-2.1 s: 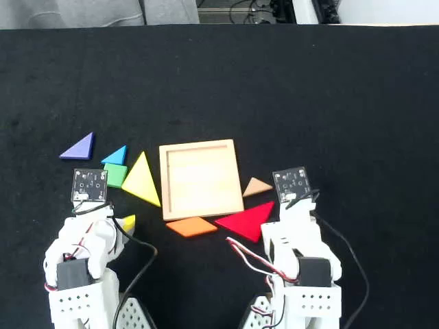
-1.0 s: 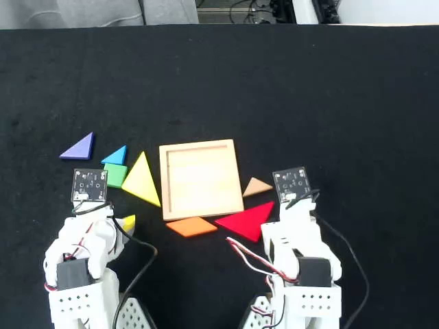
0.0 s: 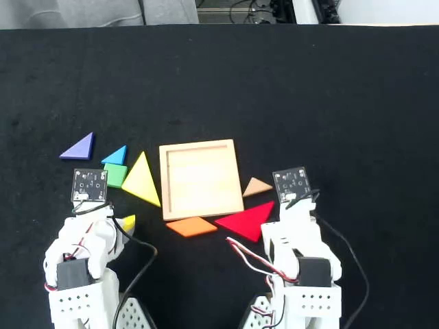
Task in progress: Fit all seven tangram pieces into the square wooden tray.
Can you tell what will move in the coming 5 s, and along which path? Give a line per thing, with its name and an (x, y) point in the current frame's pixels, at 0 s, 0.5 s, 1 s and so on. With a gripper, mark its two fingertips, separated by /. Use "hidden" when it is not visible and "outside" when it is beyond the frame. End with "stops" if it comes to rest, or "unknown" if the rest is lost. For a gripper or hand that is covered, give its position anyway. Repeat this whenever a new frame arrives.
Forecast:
left gripper: (129, 219)/(134, 215) (129, 219)/(134, 215) (129, 219)/(134, 215) (129, 219)/(134, 215) (129, 219)/(134, 215) (129, 219)/(134, 215) (129, 219)/(136, 215) (97, 190)/(129, 181) (93, 196)/(131, 191) (80, 191)/(117, 182) (89, 184)/(128, 175)
right gripper: (283, 221)/(288, 219) (283, 221)/(288, 219) (283, 221)/(288, 219) (283, 221)/(288, 219) (283, 221)/(288, 219) (283, 221)/(288, 219) (283, 221)/(288, 219) (277, 186)/(288, 186) (226, 177)/(239, 175) (220, 182)/(246, 177) (258, 156)/(285, 164)

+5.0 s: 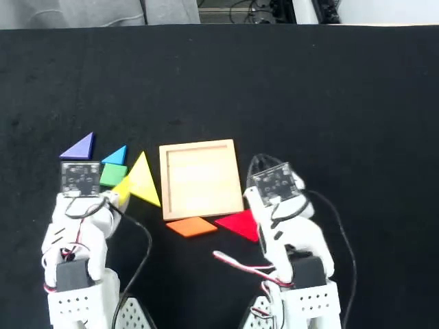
left gripper: (89, 184)/(128, 175) (82, 178)/(126, 161) (95, 184)/(141, 182) (86, 181)/(129, 185) (95, 173)/(135, 168) (100, 170)/(142, 159) (96, 175)/(140, 163) (93, 178)/(138, 167) stops
right gripper: (258, 156)/(285, 164) (272, 163)/(302, 169) (263, 169)/(294, 171) (263, 169)/(294, 172) (263, 170)/(294, 173) (263, 170)/(295, 171) (264, 169)/(296, 169) (264, 175)/(294, 170) (261, 205)/(275, 186) (258, 231)/(259, 200) (251, 238)/(251, 206)

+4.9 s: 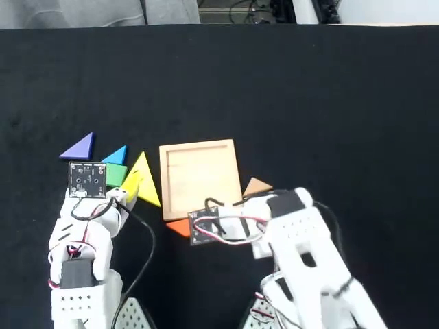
large red triangle: hidden (248, 221) (248, 221) (249, 222) (250, 223) (252, 225) (262, 238) (269, 239) (269, 237) hidden hidden
right gripper: (251, 239)/(251, 206) (252, 234)/(248, 206) (252, 237)/(246, 208) (252, 237)/(244, 209) (252, 237)/(242, 211) (251, 236)/(241, 212) (252, 232)/(244, 208) (272, 236)/(270, 211) (272, 242)/(271, 217) (272, 239)/(274, 216) (273, 232)/(280, 211)

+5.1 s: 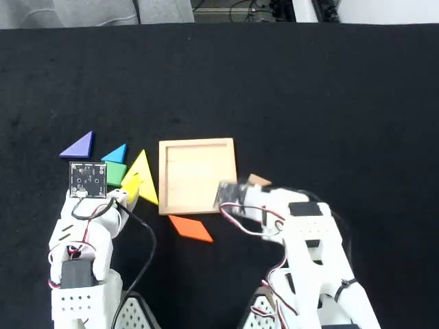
large red triangle: hidden hidden (282, 202) (288, 204) (288, 204) hidden hidden (288, 204) (286, 201) hidden (203, 176)
right gripper: (273, 230)/(281, 210) (271, 208)/(285, 192) (283, 215)/(294, 192) (284, 219)/(293, 193) (284, 220)/(290, 193) (284, 220)/(288, 192) (284, 220)/(288, 192) (285, 219)/(287, 192) (285, 217)/(285, 190) (261, 209)/(256, 182) (223, 197)/(213, 171)

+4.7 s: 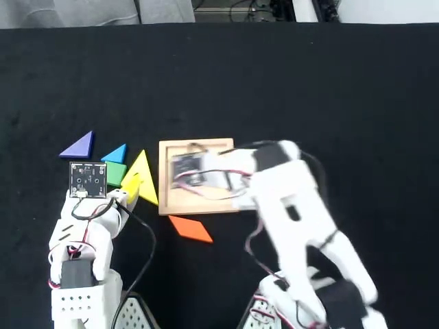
large red triangle: hidden (203, 176) (200, 184) (200, 184) (200, 185) (197, 184) (185, 181) (182, 180) (179, 179) (175, 180) (171, 183)
right gripper: (245, 204)/(237, 178) (209, 193)/(198, 167) (206, 199)/(193, 173) (218, 190)/(205, 168) (225, 183)/(215, 165) (217, 183)/(209, 167) (199, 176)/(194, 159) (195, 170)/(190, 154) (192, 174)/(187, 159) (189, 187)/(184, 172) (182, 188)/(178, 173)

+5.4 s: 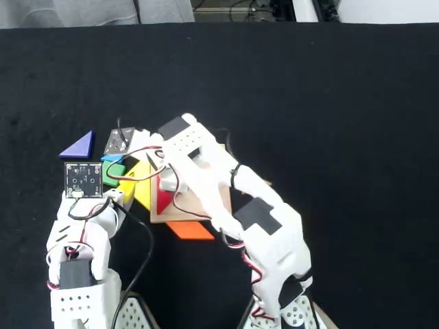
left gripper: (92, 180)/(134, 172) (92, 180)/(135, 172) (94, 185)/(138, 179) (97, 188)/(140, 185) (106, 180)/(146, 177) (117, 178)/(155, 176) (115, 178)/(153, 176) (114, 179)/(150, 177) (115, 180)/(146, 178) stops
right gripper: (178, 188)/(175, 173) (185, 179)/(184, 165) (225, 175)/(232, 165) (271, 181)/(285, 178) stops

